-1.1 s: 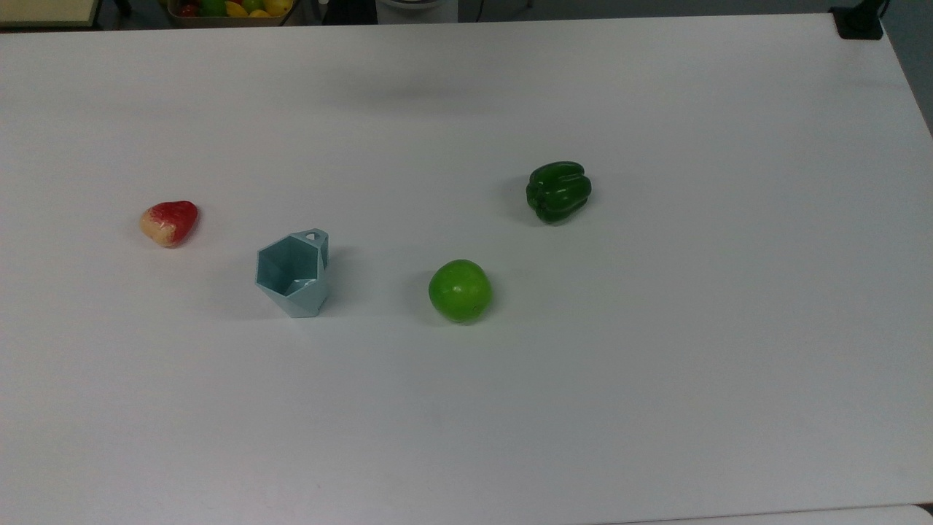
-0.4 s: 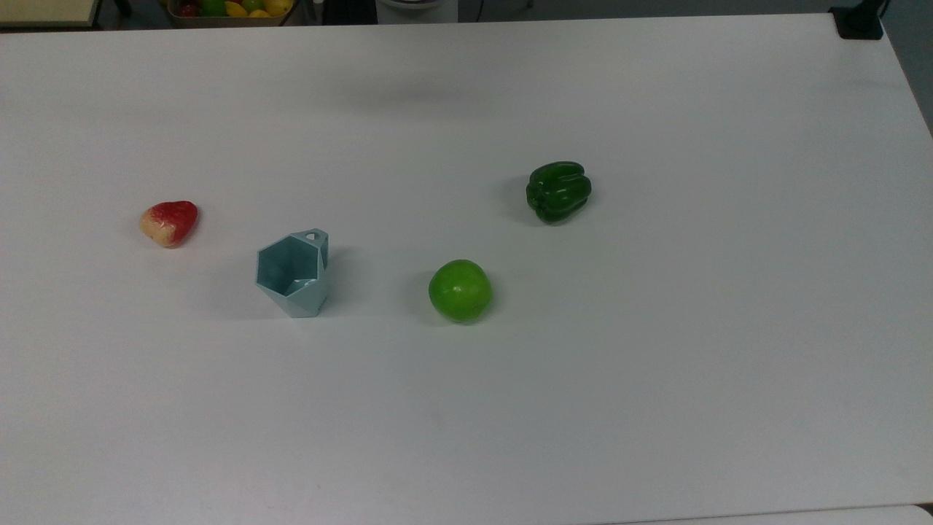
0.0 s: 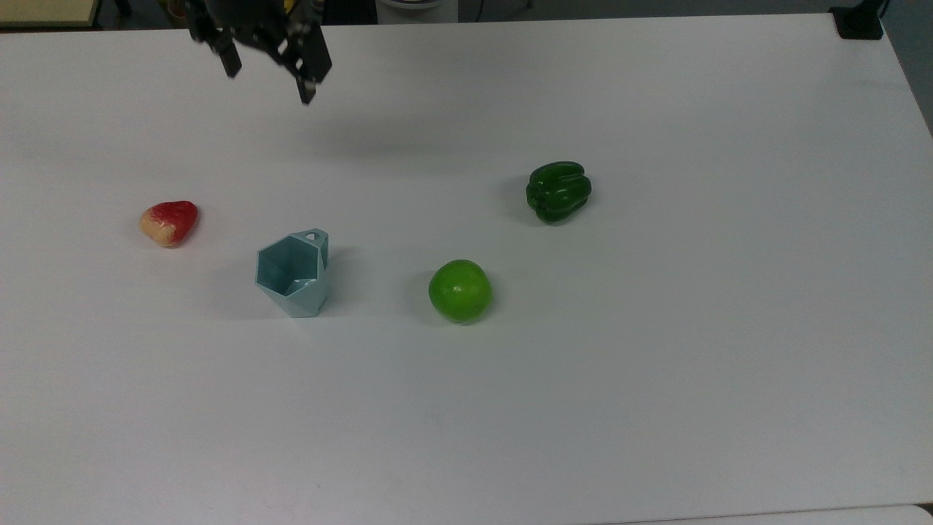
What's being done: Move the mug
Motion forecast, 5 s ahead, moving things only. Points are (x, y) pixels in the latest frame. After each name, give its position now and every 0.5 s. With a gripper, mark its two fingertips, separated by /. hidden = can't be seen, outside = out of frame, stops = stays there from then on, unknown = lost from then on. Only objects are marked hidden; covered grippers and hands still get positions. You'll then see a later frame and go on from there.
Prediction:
light blue hexagonal mug: (294, 273) (294, 273) (294, 273) (294, 273) (294, 273) (294, 273) (290, 277) (287, 255) (295, 221) (366, 181) (363, 144)
gripper: (238, 78)/(306, 100) (273, 167)/(332, 195) (279, 202)/(336, 230) (288, 223)/(343, 249) (296, 235)/(339, 257) (309, 244)/(336, 257) (315, 248)/(330, 255) (307, 242)/(322, 249) (320, 186)/(337, 193) (386, 148)/(403, 152) (372, 112)/(388, 115)

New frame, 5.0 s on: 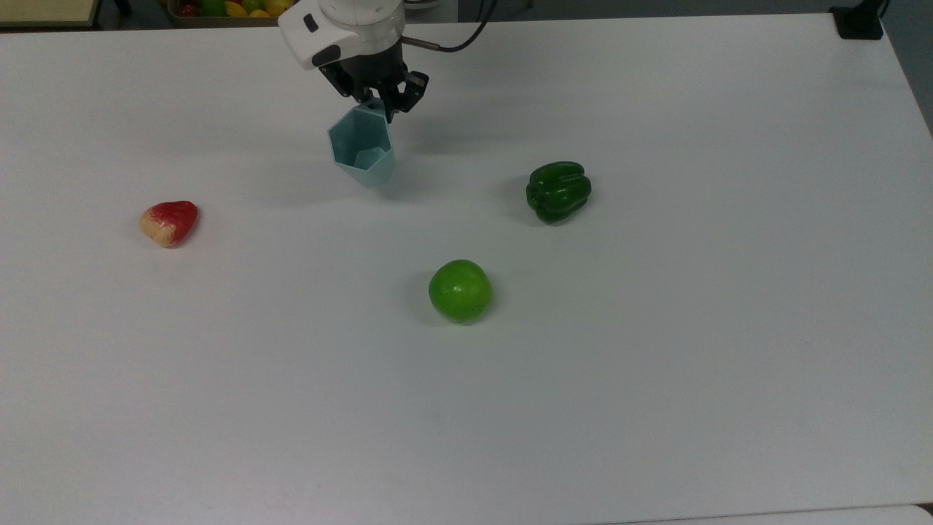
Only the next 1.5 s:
gripper: (374, 113)/(390, 117) (371, 112)/(387, 116) (370, 113)/(393, 119) (344, 101)/(400, 114)

